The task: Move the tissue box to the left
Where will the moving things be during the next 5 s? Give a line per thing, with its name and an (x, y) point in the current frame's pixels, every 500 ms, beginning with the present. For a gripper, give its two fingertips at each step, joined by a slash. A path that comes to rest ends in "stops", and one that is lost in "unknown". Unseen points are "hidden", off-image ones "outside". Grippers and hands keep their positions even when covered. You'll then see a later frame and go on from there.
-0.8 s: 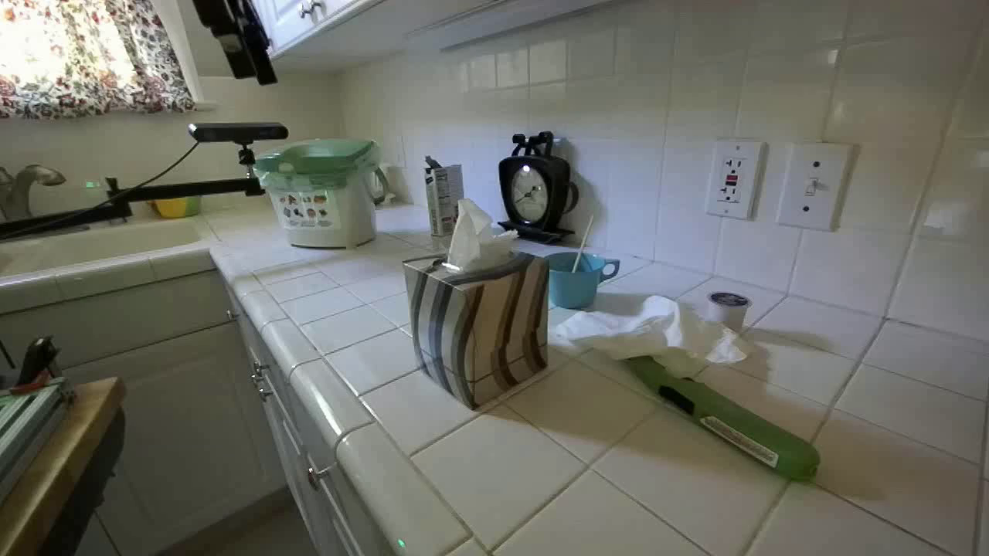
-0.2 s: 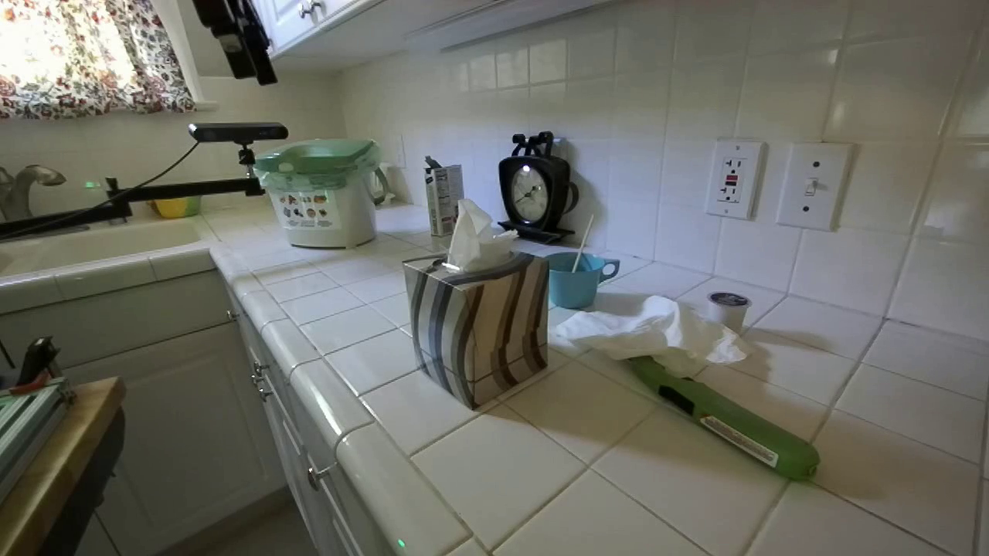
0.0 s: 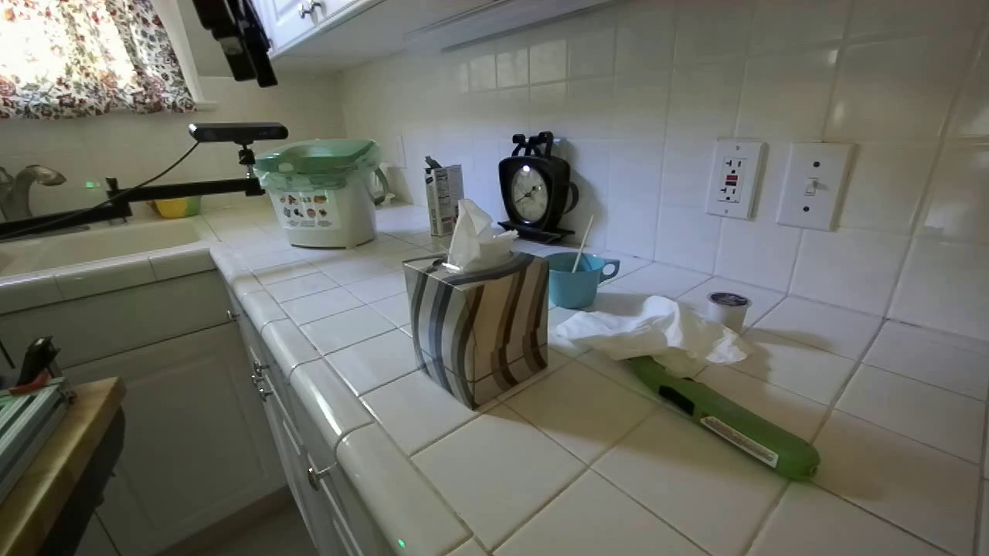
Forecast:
striped tissue box: (477, 321) (477, 321) (477, 321) (477, 321) (477, 321) (477, 321) (477, 321) (477, 321) (475, 316) (472, 309) (464, 273)
gripper: (249, 78)/(269, 85) (300, 127)/(294, 127) (365, 178)/(344, 174) (398, 215)/(373, 210) (426, 223)/(397, 220) (429, 232)/(400, 227) (460, 244)/(429, 237) (469, 251)/(437, 242) (469, 261)/(448, 254) (465, 258)/(456, 256) (449, 231)/(440, 232)

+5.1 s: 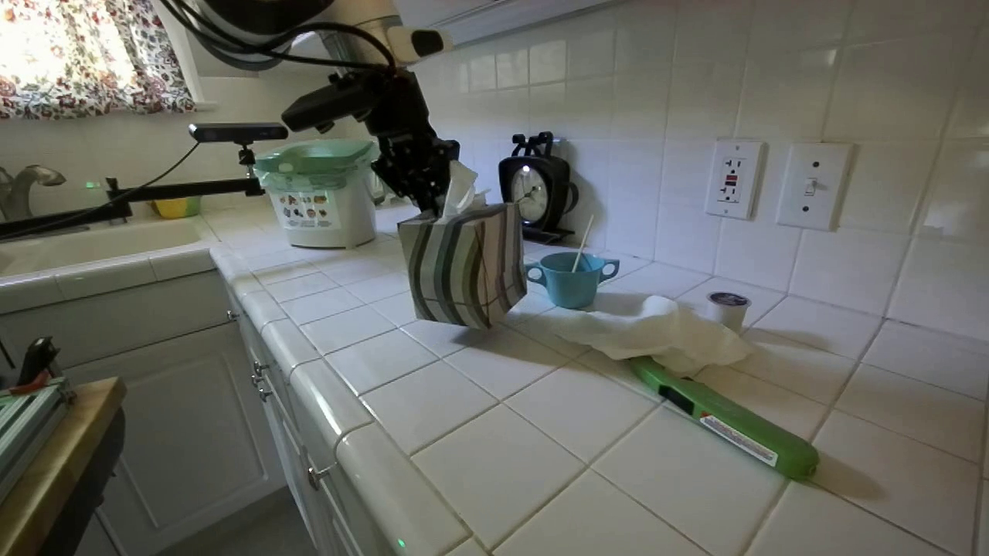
striped tissue box: (462, 261) (447, 253) (433, 244) (420, 236) (439, 225) (458, 219) (466, 222) (465, 233) stops
gripper: (445, 221)/(435, 222) (416, 192)/(406, 194) (405, 189)/(394, 190) (396, 205)/(384, 206) (404, 195)/(394, 198) (434, 195)/(425, 199) (444, 200)/(436, 204) (451, 198)/(433, 207) (460, 168)/(423, 186) (447, 172)/(394, 183) (441, 153)/(379, 167)

